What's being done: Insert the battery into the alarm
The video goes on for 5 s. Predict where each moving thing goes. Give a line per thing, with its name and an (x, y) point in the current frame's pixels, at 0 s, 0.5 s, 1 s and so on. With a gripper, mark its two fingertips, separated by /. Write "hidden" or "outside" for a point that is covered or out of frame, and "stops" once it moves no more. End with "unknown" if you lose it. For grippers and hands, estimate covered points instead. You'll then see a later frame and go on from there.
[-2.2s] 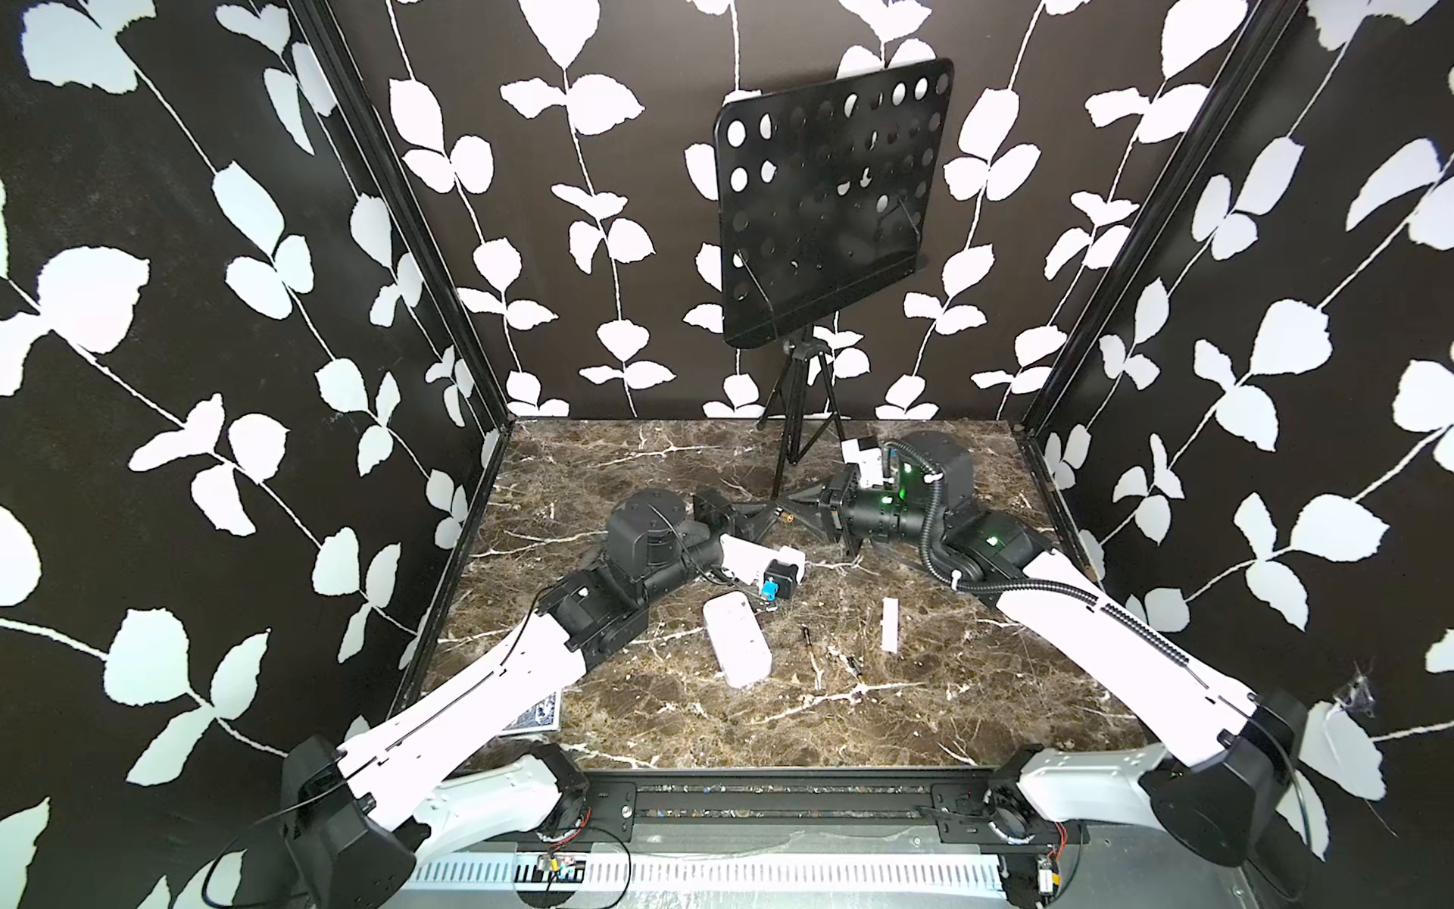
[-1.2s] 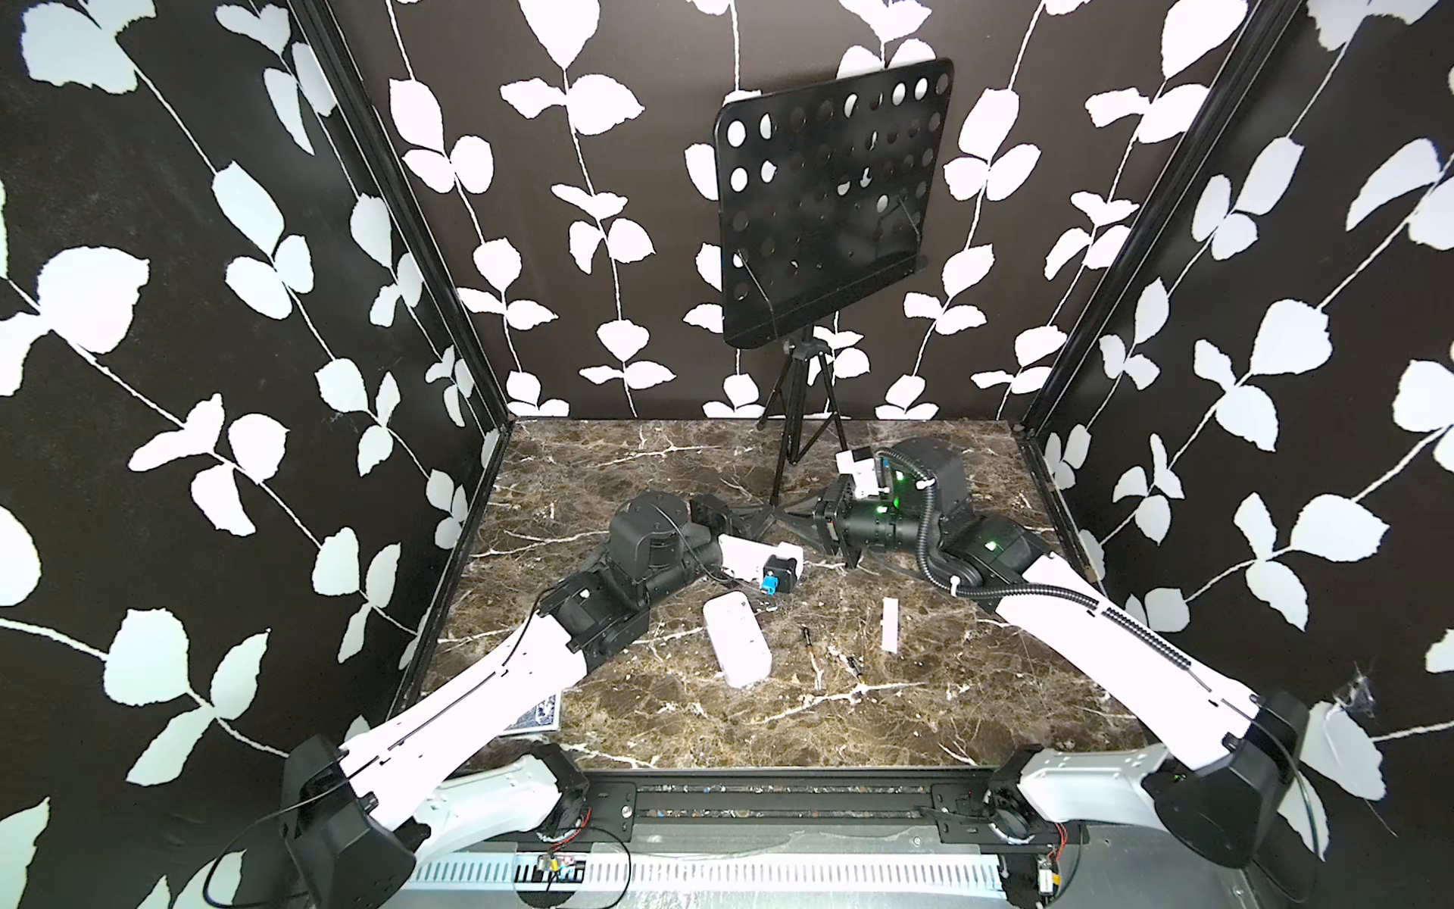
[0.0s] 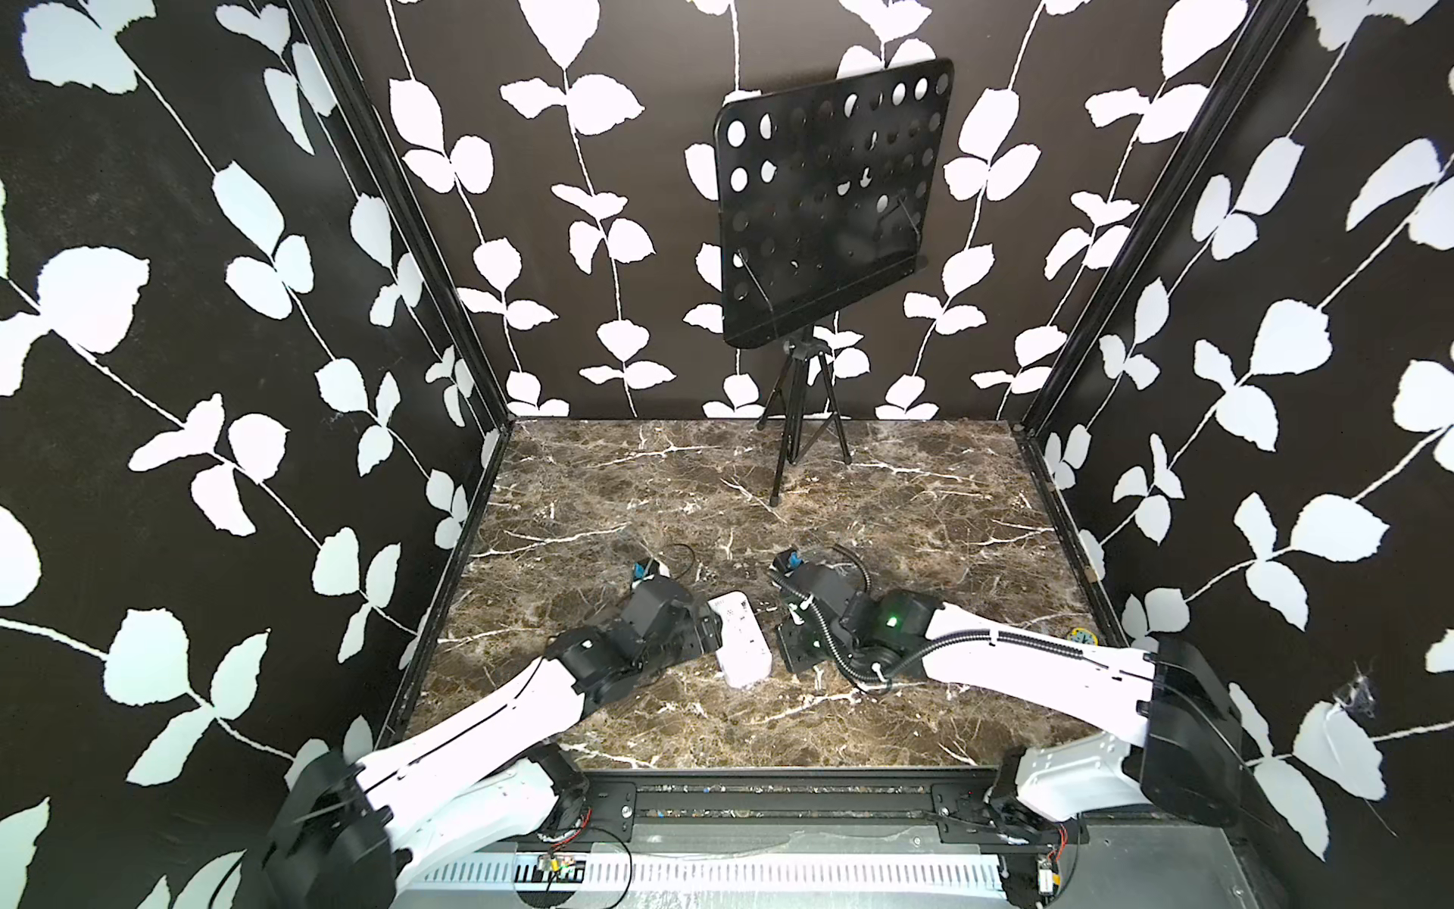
left gripper: (720, 625)/(718, 645) (722, 631)/(719, 650) (725, 637)/(719, 654) (727, 643)/(720, 659) (731, 639)/(724, 655) (735, 636)/(727, 653) (731, 631)/(722, 648) (716, 622)/(707, 638) (719, 608)/(710, 623) (721, 594)/(712, 608) (719, 588)/(710, 601)
right gripper: (782, 641)/(786, 650) (769, 641)/(774, 649) (756, 641)/(762, 648) (743, 641)/(750, 648) (745, 635)/(752, 642) (750, 626)/(757, 633) (756, 617)/(762, 625) (759, 611)/(764, 620) (759, 611)/(764, 620) stops

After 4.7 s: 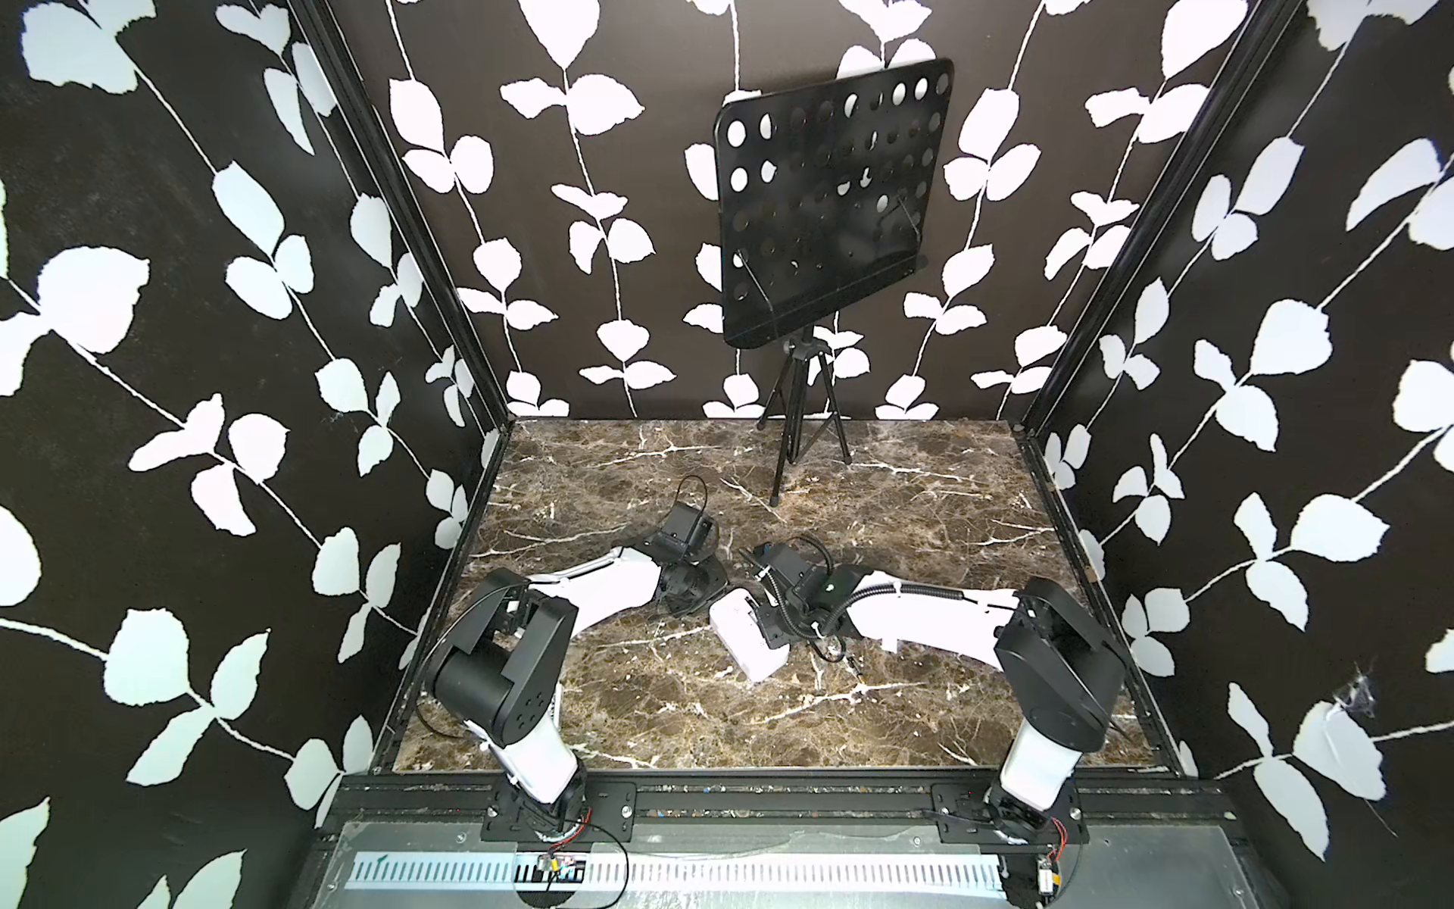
right gripper: (759, 611)/(766, 620) (774, 618)/(780, 629) (788, 625)/(795, 639) (788, 629)/(795, 643) (793, 625)/(800, 636) (773, 619)/(780, 629) (760, 615)/(767, 624) (757, 613)/(764, 622) (754, 611)/(761, 620) (760, 613)/(766, 622) (769, 620)/(776, 629)

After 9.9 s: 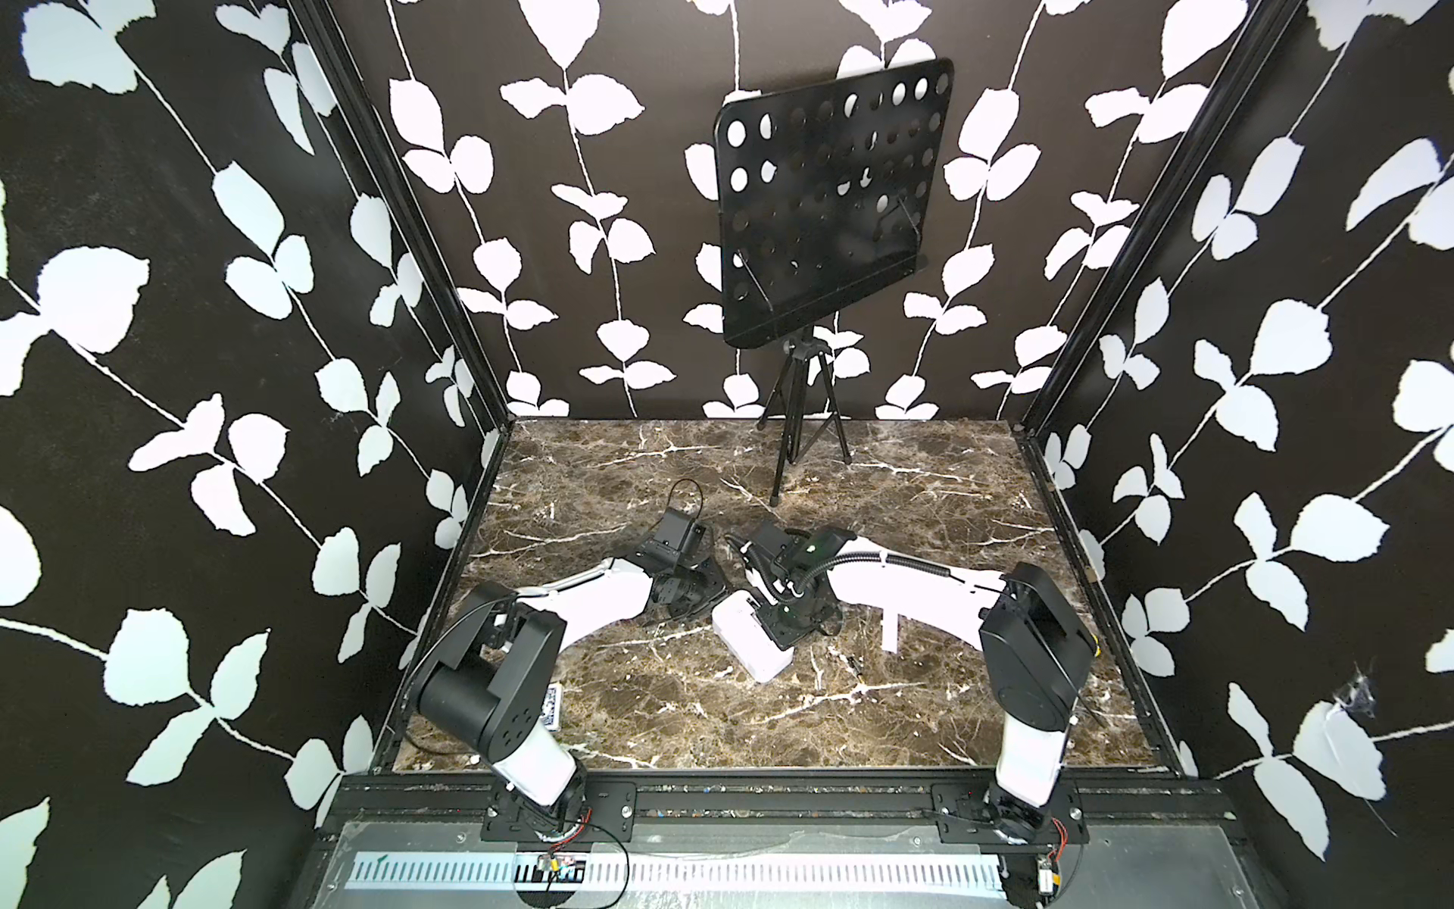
left gripper: (729, 591)/(720, 602) (750, 607)/(741, 618) (752, 614)/(743, 625) stops

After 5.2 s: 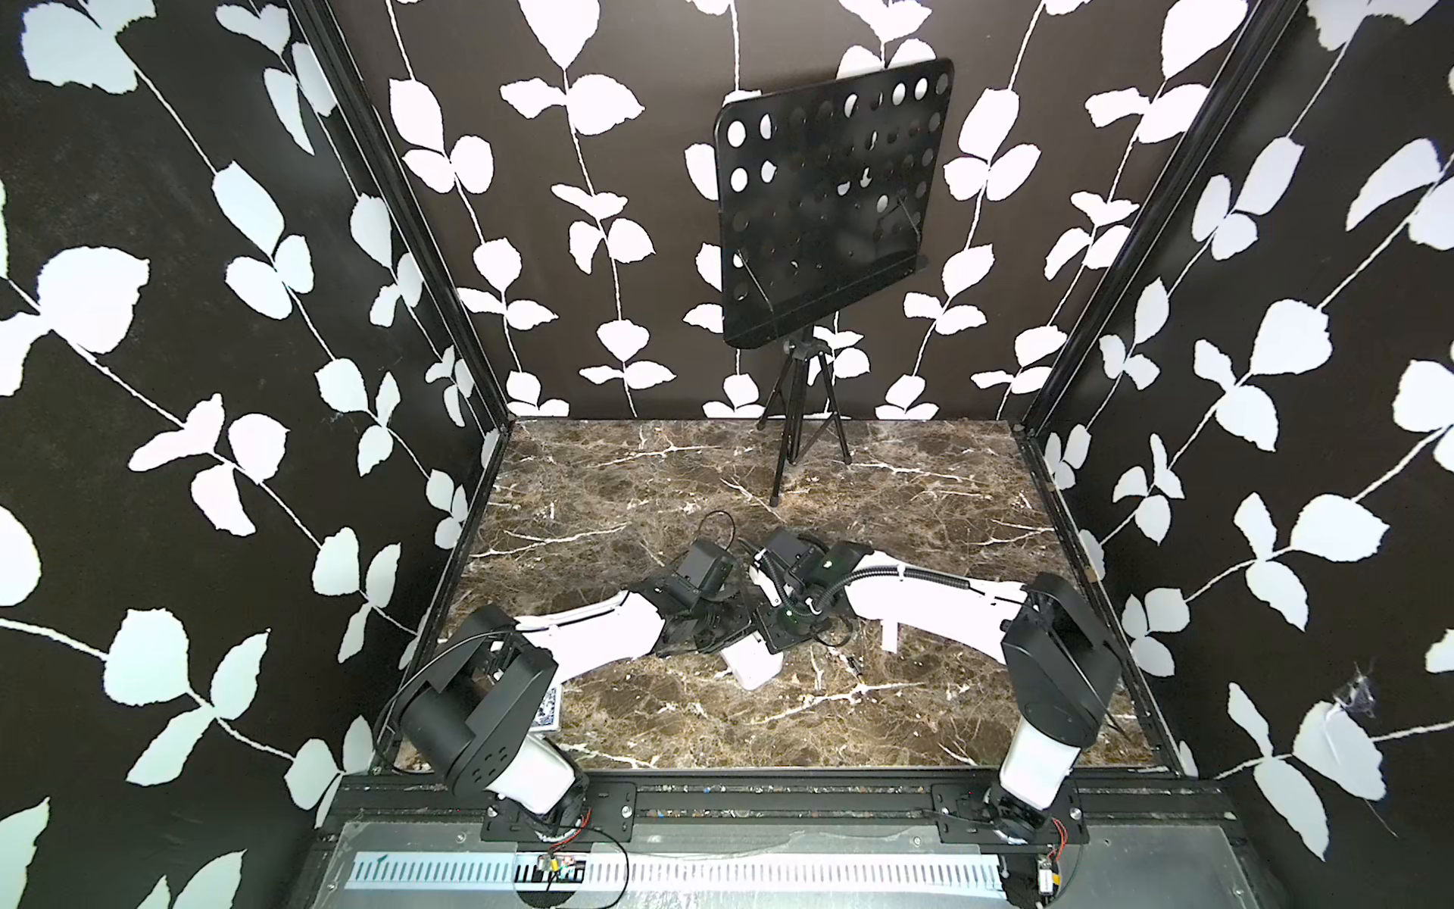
small dark battery: (852, 664) (852, 664) (852, 664) (852, 664) (852, 664) (852, 664) (852, 664) (852, 664) (852, 664) (809, 609) (771, 554)
left gripper: (754, 623)/(745, 632) (753, 624)/(744, 634) (752, 625)/(743, 636) (751, 627)/(742, 638) (749, 630)/(740, 641) (748, 628)/(739, 639) (751, 612)/(742, 623) (736, 593)/(727, 604) (725, 609)/(716, 623) (734, 577)/(724, 586) (743, 544)/(735, 548)
right gripper: (759, 618)/(766, 627) (759, 623)/(766, 632) (759, 628)/(766, 638) (758, 629)/(765, 639) (756, 629)/(763, 638) (756, 625)/(762, 634) (793, 633)/(803, 642) (841, 652)/(859, 659) (845, 659)/(857, 666) (806, 606)/(812, 613) (771, 551)/(773, 558)

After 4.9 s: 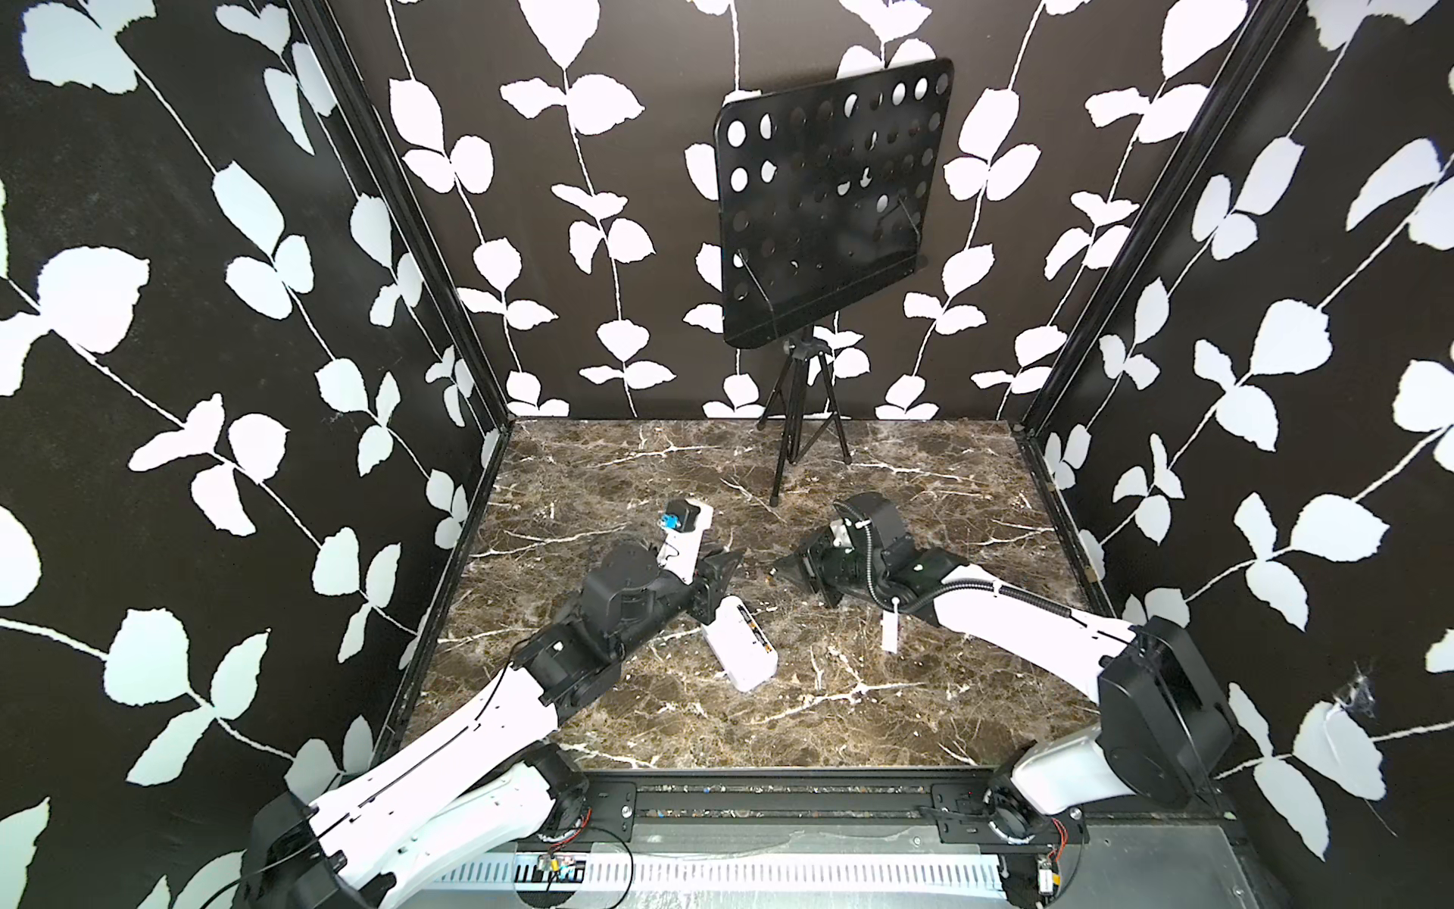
small dark battery: (775, 566) (754, 507) (752, 498) (753, 498) (767, 513) (797, 552) hidden hidden hidden hidden hidden
left gripper: (741, 552)/(732, 557) (754, 514)/(748, 514) (748, 509)/(741, 509) (752, 502)/(745, 503) (747, 507)/(741, 514) (727, 532)/(725, 548) (748, 595)/(739, 608) (754, 618)/(742, 630) (752, 618)/(741, 630) (752, 618)/(740, 629) (752, 609)/(738, 618)
right gripper: (775, 564)/(777, 570) (757, 502)/(757, 509) (757, 495)/(757, 502) (758, 495)/(758, 502) (770, 510)/(770, 518) (797, 548)/(797, 557) (801, 634)/(806, 644) (799, 668)/(806, 679) stops

